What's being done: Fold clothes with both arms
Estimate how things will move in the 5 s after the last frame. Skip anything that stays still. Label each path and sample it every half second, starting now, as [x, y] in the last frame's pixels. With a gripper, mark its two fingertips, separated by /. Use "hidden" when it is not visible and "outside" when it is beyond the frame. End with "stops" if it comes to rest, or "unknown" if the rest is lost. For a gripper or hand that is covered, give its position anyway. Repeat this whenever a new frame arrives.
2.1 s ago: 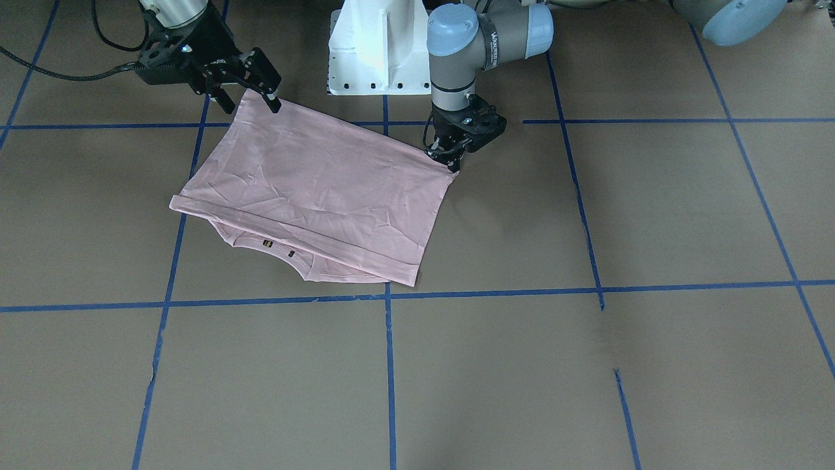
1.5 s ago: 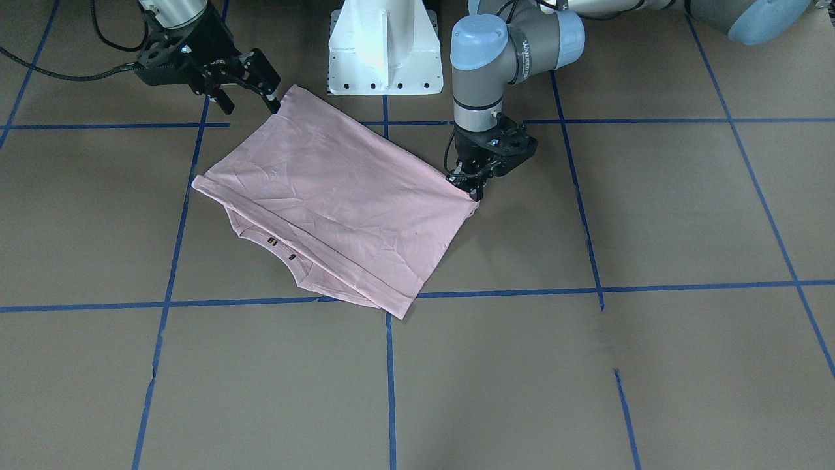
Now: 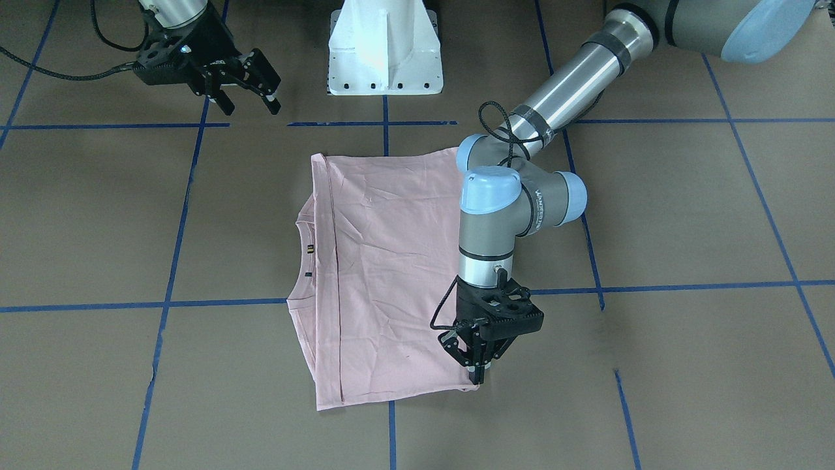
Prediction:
robot's left gripper: [477, 382]/[475, 382] [490, 382]/[456, 389] [490, 318]/[444, 325] [520, 213]/[476, 221] [497, 158]/[457, 171] [483, 148]/[449, 166] [477, 146]/[447, 167] [471, 147]/[444, 166] [459, 155]/[452, 160] stops
robot's right gripper: [276, 112]/[234, 113] [276, 117]/[233, 118] [268, 127]/[225, 127] [264, 132]/[216, 136] [276, 140]/[226, 145] [278, 150]/[227, 151] [276, 155]/[226, 156] [275, 155]/[224, 155] [274, 154]/[222, 154] [274, 153]/[222, 154] [295, 147]/[248, 142]

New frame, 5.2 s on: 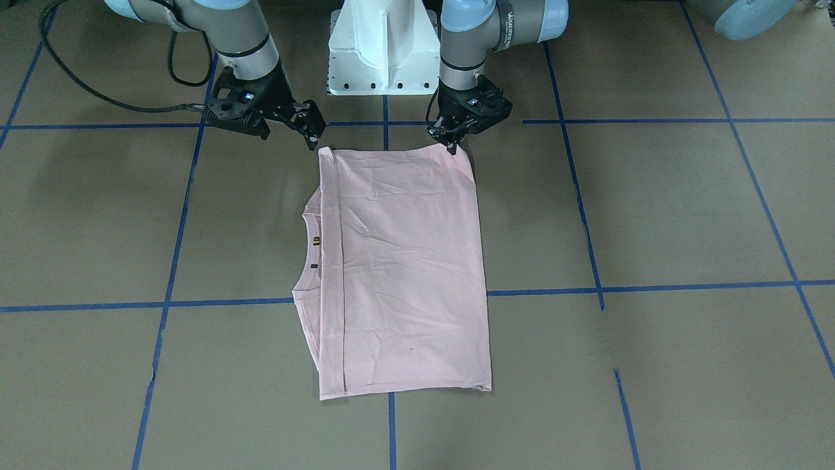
pink shirt: [397, 270] [397, 270] [397, 270] [397, 270] [397, 270] [397, 270] [395, 266] [393, 263] [393, 242] [395, 230] [397, 239]
robot's left gripper: [453, 153]/[451, 154] [451, 151]/[450, 152] [451, 151]/[450, 152] [452, 151]/[451, 152] [452, 151]/[451, 152] [452, 151]/[450, 152] [451, 151]/[450, 151] [448, 146]/[447, 146] [442, 117]/[440, 118] [438, 94]/[436, 95] [442, 116]/[441, 117]
robot's right gripper: [313, 147]/[270, 138] [343, 171]/[304, 156] [350, 182]/[314, 166] [352, 177]/[316, 161] [353, 173]/[319, 159] [347, 172]/[328, 164] [339, 168]/[337, 167] [340, 162]/[338, 161] [331, 147]/[329, 146] [333, 125]/[331, 125] [335, 150]/[334, 149]

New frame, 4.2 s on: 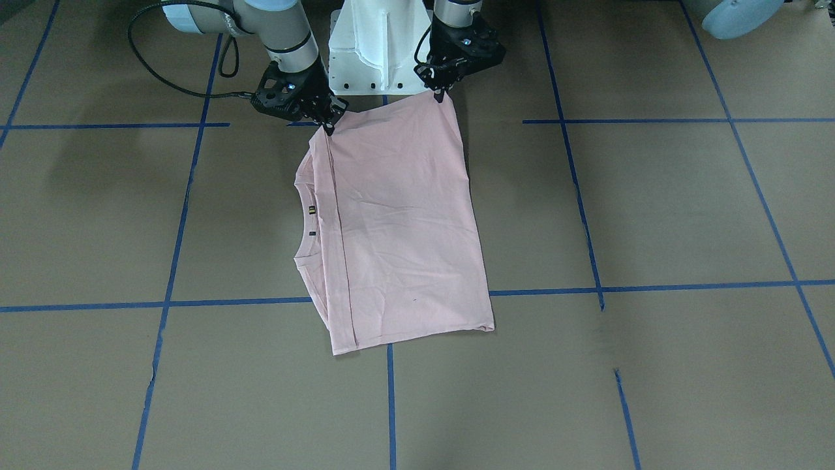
pink shirt: [394, 226] [396, 235] [398, 244] [398, 256] [397, 270] [395, 283] stops
robot's left gripper: [439, 101]/[438, 102] [440, 100]/[438, 101] [444, 135]/[442, 136] [450, 191]/[448, 192] [504, 314]/[488, 323] [550, 330]/[514, 352] [655, 320]/[611, 333] outside/[796, 275] outside outside outside
robot's right gripper: [330, 133]/[329, 132] [332, 132]/[331, 132] [343, 173]/[341, 173] [349, 235]/[347, 235] [350, 344]/[334, 336] [314, 392]/[271, 369] [177, 406]/[120, 387] outside outside outside outside

